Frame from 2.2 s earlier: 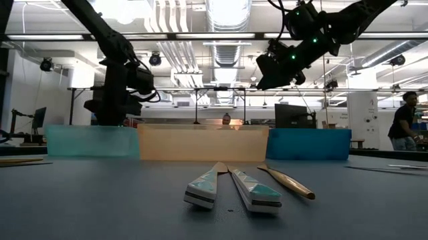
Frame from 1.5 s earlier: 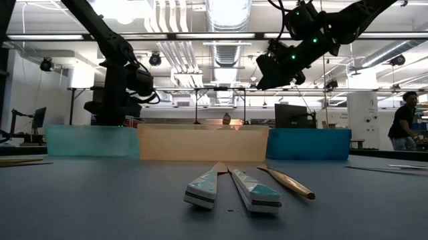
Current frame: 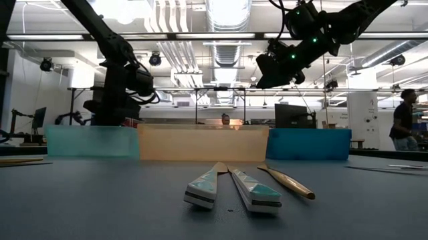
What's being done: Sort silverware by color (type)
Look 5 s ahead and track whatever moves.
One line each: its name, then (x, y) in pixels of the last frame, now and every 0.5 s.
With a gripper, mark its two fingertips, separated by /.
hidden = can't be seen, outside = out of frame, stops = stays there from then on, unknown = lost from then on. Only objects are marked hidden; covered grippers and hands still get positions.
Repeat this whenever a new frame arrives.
robot's left gripper: (104, 140)/(106, 141) (108, 133)/(111, 133) (138, 106)/(140, 106) (149, 89)/(151, 89) (150, 87)/(151, 86) (146, 79)/(147, 78) (154, 68)/(154, 67) (162, 56)/(162, 56) stops
robot's right gripper: (257, 87)/(261, 88) (257, 87)/(261, 88) (256, 87)/(260, 87) (253, 82)/(257, 83) (239, 71)/(242, 75) (232, 57)/(235, 63) (236, 37)/(240, 48) (242, 24)/(245, 37) (224, 29)/(229, 41) (272, 74)/(278, 79) (357, 80)/(359, 81)

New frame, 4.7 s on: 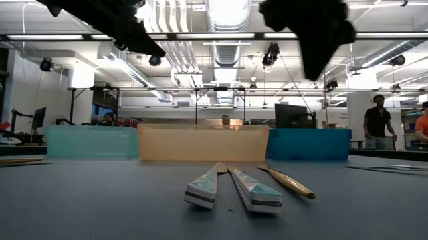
silver table knife: (397, 171) (397, 171) (397, 171) (397, 171) (397, 171) (397, 171) (395, 170) (395, 166) (389, 119) (311, 85) (250, 63)
robot's left gripper: (163, 54)/(163, 54) (163, 54)/(163, 54) (171, 35)/(171, 35) (171, 31)/(172, 32) (170, 39)/(170, 39) (169, 40)/(170, 40) stops
robot's right gripper: (311, 80)/(315, 82) (390, 82)/(391, 84) outside outside outside outside outside outside (396, 125)/(396, 125) (288, 78)/(289, 78) (235, 56)/(236, 57)

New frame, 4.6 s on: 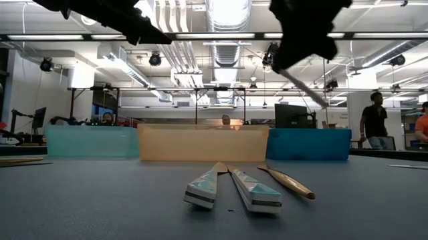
silver table knife: (292, 79) (240, 58) (214, 57) (209, 77) (214, 97) (215, 111) (204, 123) (205, 129) (204, 129) (201, 128) (199, 127)
robot's left gripper: (169, 40)/(170, 41) (166, 42)/(166, 43) (155, 29)/(156, 29) (140, 16)/(141, 16) (132, 14)/(133, 15) stops
robot's right gripper: (275, 73)/(276, 73) (229, 51)/(229, 52) (210, 42)/(210, 43) (195, 65)/(195, 65) (205, 90)/(205, 90) (207, 104)/(207, 104) (211, 127)/(211, 127) (212, 133)/(212, 133) (211, 133)/(211, 133) stops

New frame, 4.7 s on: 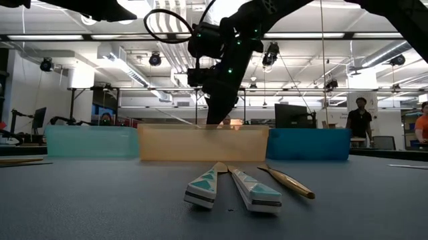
robot's left gripper: (134, 16)/(136, 17) (134, 16)/(136, 17) (134, 16)/(136, 17) (134, 16)/(136, 17) (134, 16)/(136, 17) (134, 16)/(136, 17) (134, 16)/(136, 17) (134, 17)/(136, 17) (135, 18)/(136, 18) (138, 36)/(139, 36) (144, 40)/(144, 38)
robot's right gripper: (208, 133)/(208, 133) (208, 133)/(208, 133) (206, 132)/(206, 132) (206, 132)/(206, 132) (206, 132)/(206, 132) (204, 131)/(204, 131) (202, 130)/(203, 130) (200, 130)/(202, 130) (198, 99)/(199, 100) (207, 73)/(207, 74) (225, 57)/(225, 58)

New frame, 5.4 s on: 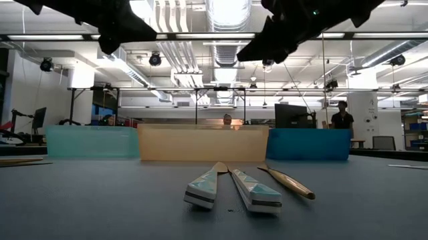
cream-handled utensil: (412, 167) (412, 167) (412, 167) (412, 167) (412, 167) (412, 167) (412, 167) (406, 155) (370, 102) (285, 73) (235, 49)
robot's left gripper: (154, 37)/(155, 35) (165, 38)/(166, 36) (173, 30)/(174, 28) (172, 28)/(173, 26) (170, 30)/(171, 29) (170, 30)/(171, 29) (170, 30)/(171, 30) (170, 29)/(171, 28) (171, 27)/(172, 27) (166, 35)/(167, 35) (160, 31)/(161, 32)
robot's right gripper: (237, 58)/(237, 59) (282, 103)/(281, 104) (416, 143)/(416, 143) outside outside outside outside outside (363, 103)/(363, 104) (268, 65)/(269, 66) (229, 32)/(230, 32)

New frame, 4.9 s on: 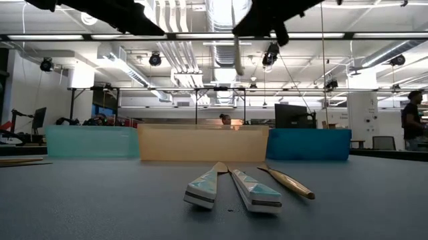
cream-handled utensil: (237, 47) (229, 57) (251, 83) (270, 103) (286, 111) (286, 120) (286, 126) hidden hidden hidden hidden
robot's right gripper: (234, 34)/(234, 35) (226, 49)/(227, 50) (247, 77)/(248, 78) (261, 102)/(262, 102) (281, 113)/(282, 113) (283, 125)/(284, 125) (280, 131)/(281, 131) (278, 138)/(279, 138) (277, 142)/(278, 142) stops

